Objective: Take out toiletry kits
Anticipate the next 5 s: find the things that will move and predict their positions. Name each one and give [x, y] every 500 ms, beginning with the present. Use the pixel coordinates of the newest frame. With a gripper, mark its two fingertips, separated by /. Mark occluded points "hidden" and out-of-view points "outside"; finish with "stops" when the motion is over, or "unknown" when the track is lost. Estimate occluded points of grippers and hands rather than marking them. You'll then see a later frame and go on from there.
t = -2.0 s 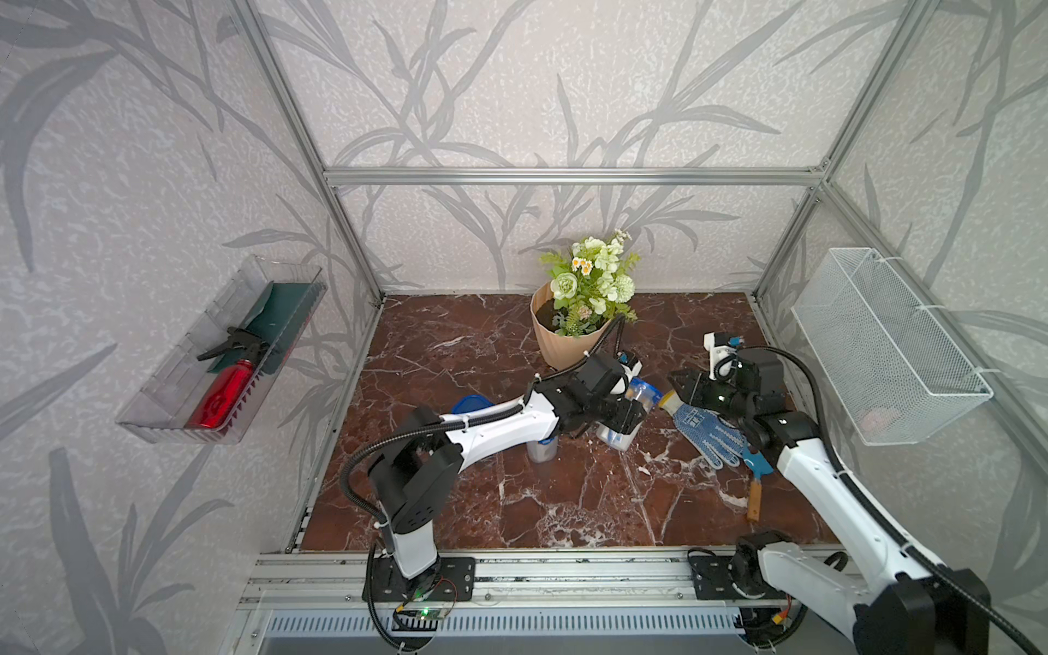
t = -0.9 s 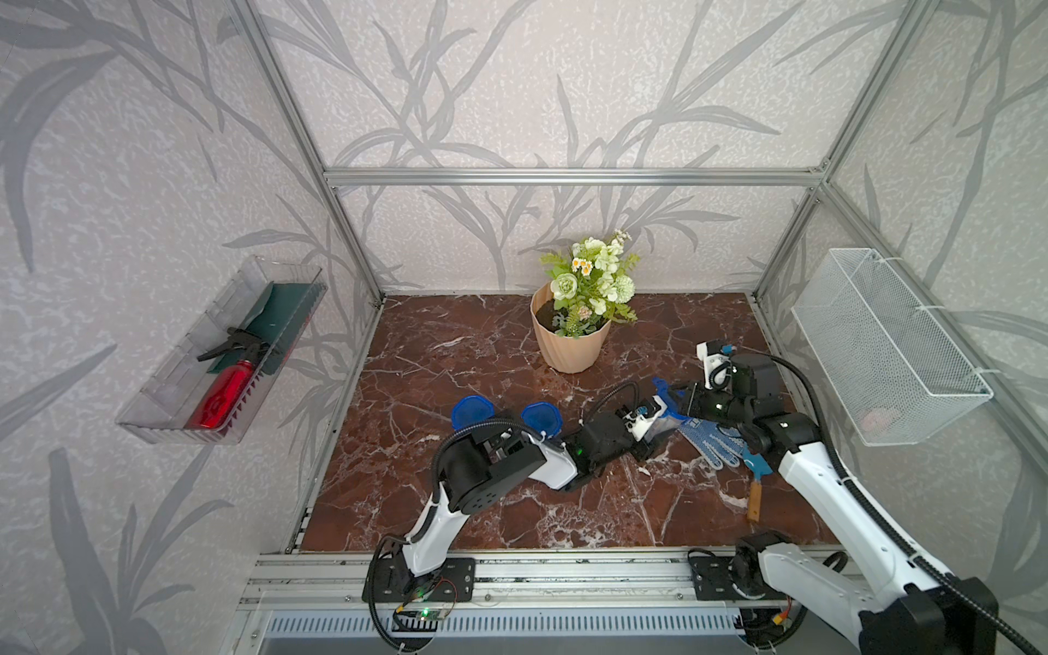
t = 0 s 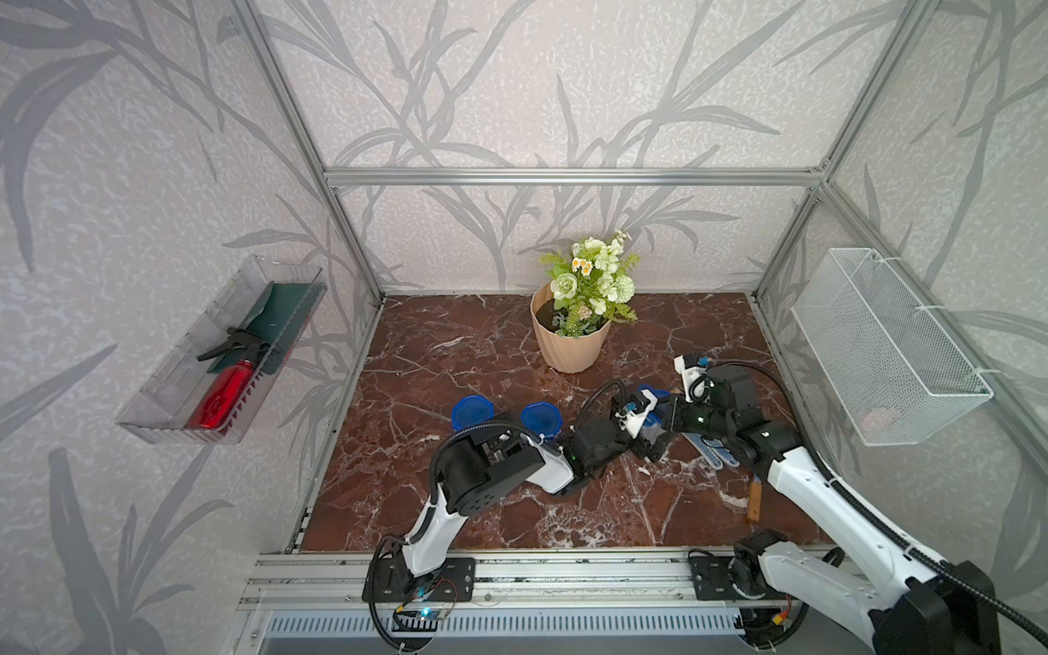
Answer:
left gripper: [666, 445]/[639, 419] [664, 445]/[636, 422] [658, 441]/[635, 422] [642, 425]/[643, 402] [648, 423]/[656, 403] [649, 423]/[657, 403] [647, 421]/[654, 402] [645, 420]/[652, 400] [648, 419]/[654, 400] stops

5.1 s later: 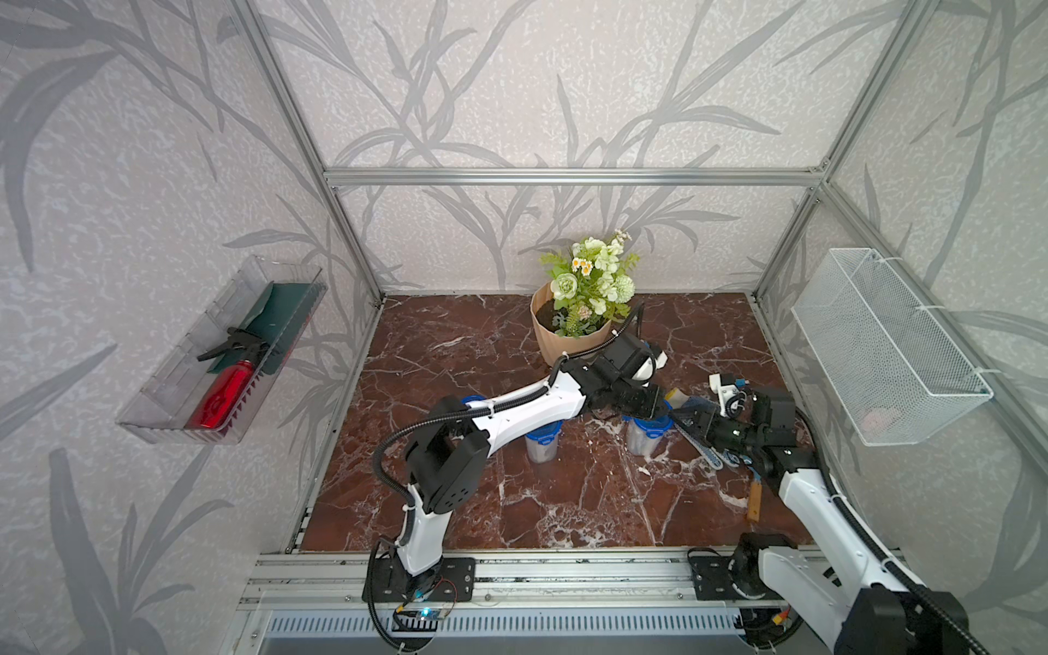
clear plastic container: [645, 432] [643, 432] [640, 432] [637, 432] [637, 431] [678, 431] [694, 427] stops
blue snap-on lid: [652, 416] [648, 416] [644, 416] [641, 415] [642, 412] [650, 422] [657, 467] [657, 485] stops
small white bottle with gold cap: hidden hidden hidden hidden hidden [680, 427] [700, 424] stops
small white bottle with gold cap: hidden hidden hidden hidden hidden [680, 437] [700, 434] stops
left gripper: [655, 418]/[661, 400] [653, 415]/[660, 397] [652, 411]/[658, 393] [652, 408]/[658, 390] [650, 408]/[657, 390] [637, 416]/[645, 396] [632, 448]/[638, 430] [638, 442]/[645, 424] [662, 442]/[668, 421] [680, 432]/[687, 416] [683, 424]/[689, 409]
right gripper: [676, 422]/[671, 411] [674, 422]/[669, 407] [670, 422]/[665, 406] [668, 421]/[665, 403] [669, 421]/[666, 403] [673, 414]/[668, 396] [681, 406]/[676, 390] [691, 408]/[686, 393] [698, 425]/[692, 412] [704, 425]/[699, 414] [709, 422]/[704, 411]

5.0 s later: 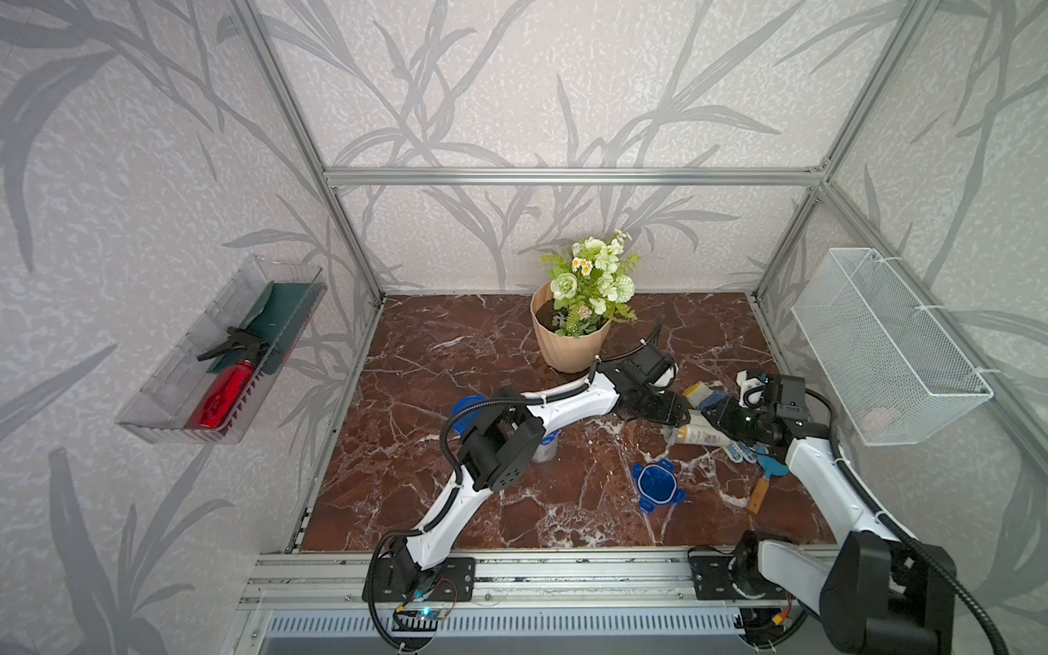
clear plastic container: [698, 429] [698, 429] [694, 432] [671, 426] [652, 423] [637, 421] [627, 419] [630, 414] [647, 418] [652, 418] [665, 375]
small white bottle with gold cap: [699, 424] [698, 426] [696, 429] [668, 421] [648, 417] [634, 415] [626, 414] [622, 406] [609, 398] [585, 380] [581, 377]
small white bottle with gold cap: [699, 434] [698, 434] [693, 437] [666, 429] [646, 425] [631, 423] [622, 422] [619, 414] [614, 411] [575, 398] [573, 398]
left gripper: [683, 424]/[689, 409] [678, 419]/[684, 404] [671, 422]/[676, 409] [637, 412]/[642, 401] [619, 406]/[623, 397] [610, 404]/[615, 394] [604, 403]/[609, 393] [606, 395]/[612, 386] [604, 403]/[609, 391] [608, 406]/[612, 388] [619, 413]/[626, 390]
right gripper: [709, 422]/[704, 411] [706, 422]/[701, 411] [716, 427]/[712, 414] [658, 436]/[666, 413] [633, 438]/[645, 412] [628, 438]/[642, 410] [627, 439]/[640, 409] [634, 436]/[649, 406] [642, 436]/[657, 408] [649, 436]/[663, 408] [661, 396]/[678, 375]

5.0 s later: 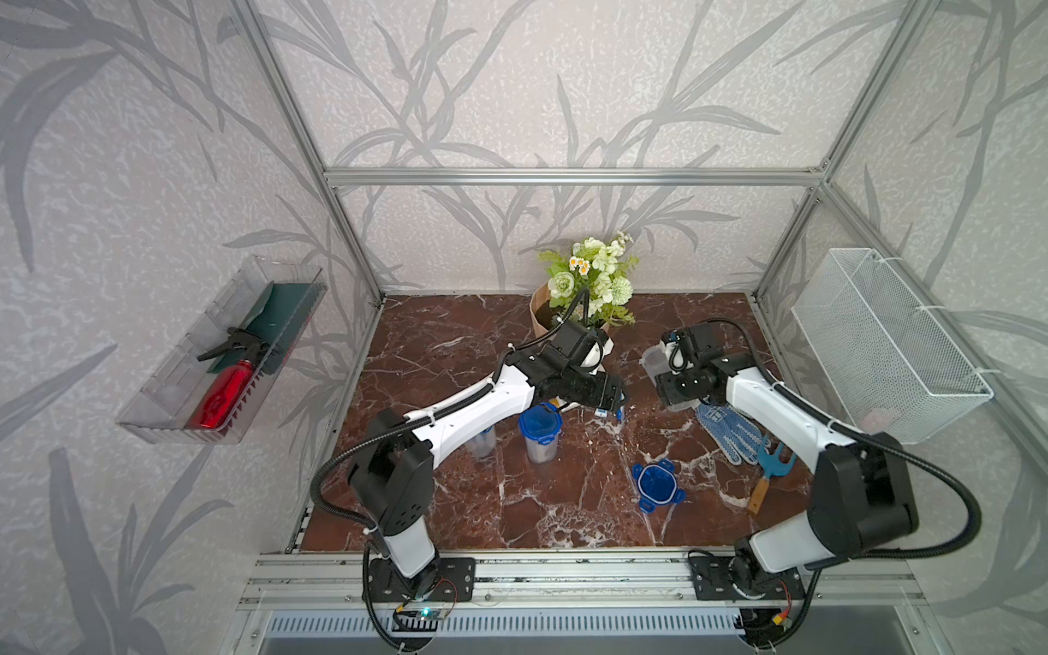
left gripper: [619, 413]/[626, 390] [608, 418]/[614, 396] [579, 420]/[584, 398] [550, 423]/[554, 400] [539, 428]/[543, 405] [541, 436]/[544, 411] [542, 443]/[545, 417] [538, 447]/[542, 420] [530, 453]/[535, 422] stops
right gripper: [661, 396]/[678, 375] [642, 380]/[661, 367] [632, 396]/[641, 382] [621, 411]/[621, 397] [604, 419]/[600, 405] [582, 422]/[578, 409] [559, 425]/[557, 413] [551, 423]/[549, 413] [551, 408]/[548, 396] [544, 413]/[541, 400] [549, 427]/[548, 415]

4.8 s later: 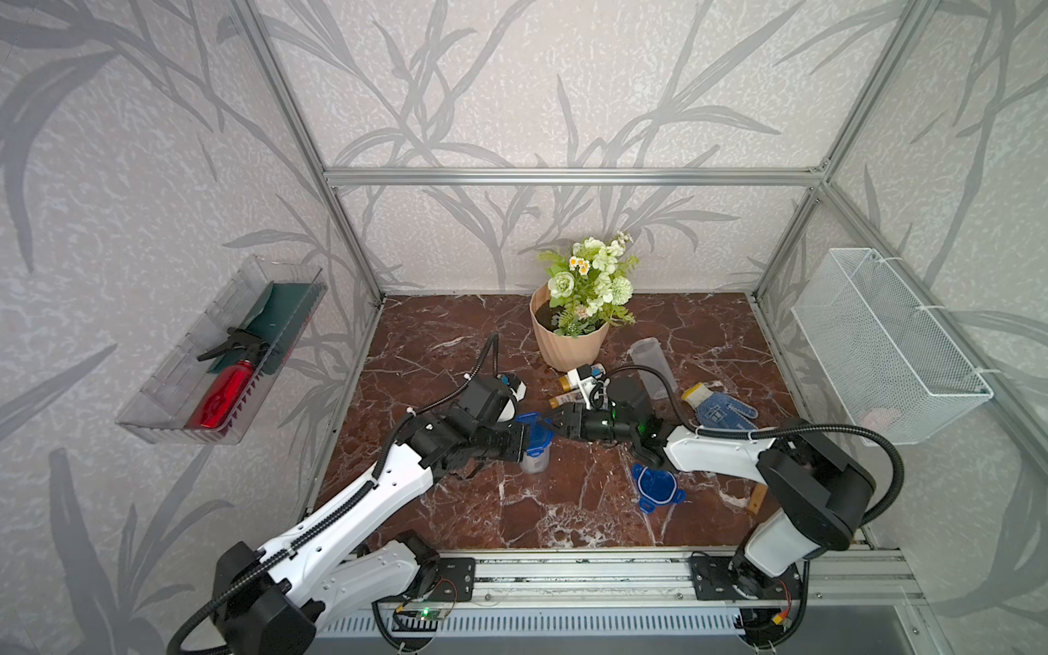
left gripper: [526, 458]/[530, 429] [531, 447]/[535, 419] [537, 439]/[540, 413] [543, 439]/[546, 415] [543, 440]/[546, 415] [542, 438]/[544, 413] [541, 436]/[542, 411] [543, 424]/[546, 401] [532, 435]/[535, 410] [524, 451]/[528, 423] [521, 458]/[526, 429]
right gripper: [549, 426]/[547, 413] [551, 430]/[549, 419] [551, 430]/[549, 421] [549, 427]/[548, 417] [551, 427]/[549, 417] [553, 428]/[551, 419] [555, 430]/[553, 420] [577, 410]/[574, 400] [558, 412]/[556, 402] [539, 413]/[536, 404] [537, 414]/[534, 404]

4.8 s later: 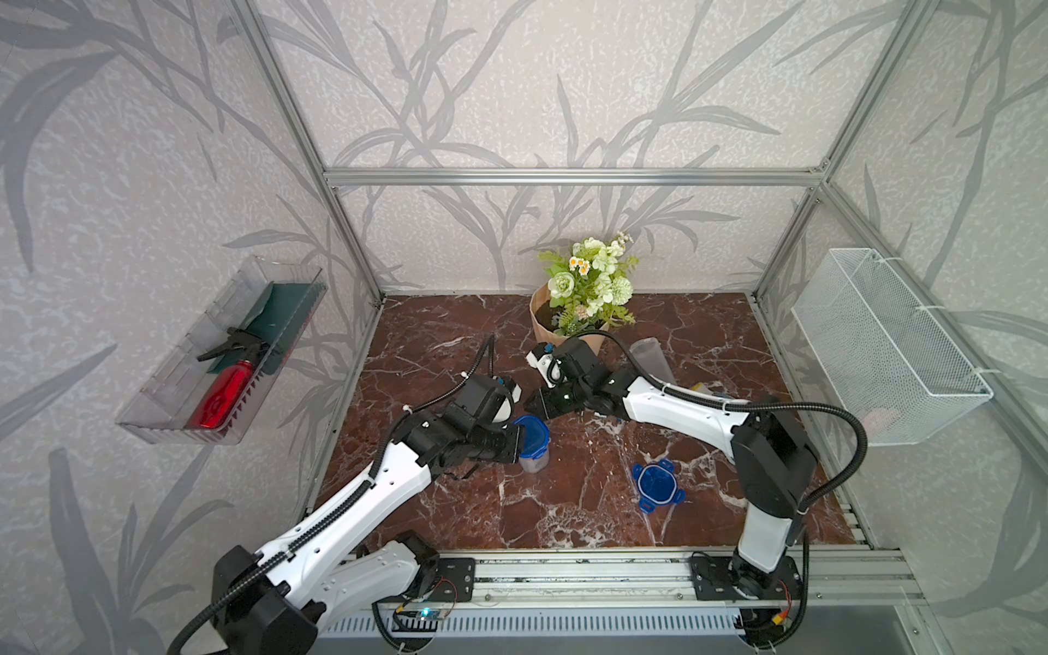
left gripper: [521, 460]/[526, 431] [522, 454]/[526, 427] [522, 449]/[526, 422] [535, 451]/[538, 425] [538, 449]/[542, 424] [539, 449]/[542, 423] [537, 446]/[541, 421] [535, 448]/[538, 421] stops
right gripper: [529, 413]/[526, 403] [549, 416]/[546, 407] [570, 419]/[567, 411] [555, 444]/[554, 436] [556, 442]/[556, 434] [548, 446]/[548, 436] [543, 442]/[543, 432] [539, 442]/[539, 433] [539, 443]/[539, 435] [545, 443]/[545, 435] [546, 436]/[546, 427]

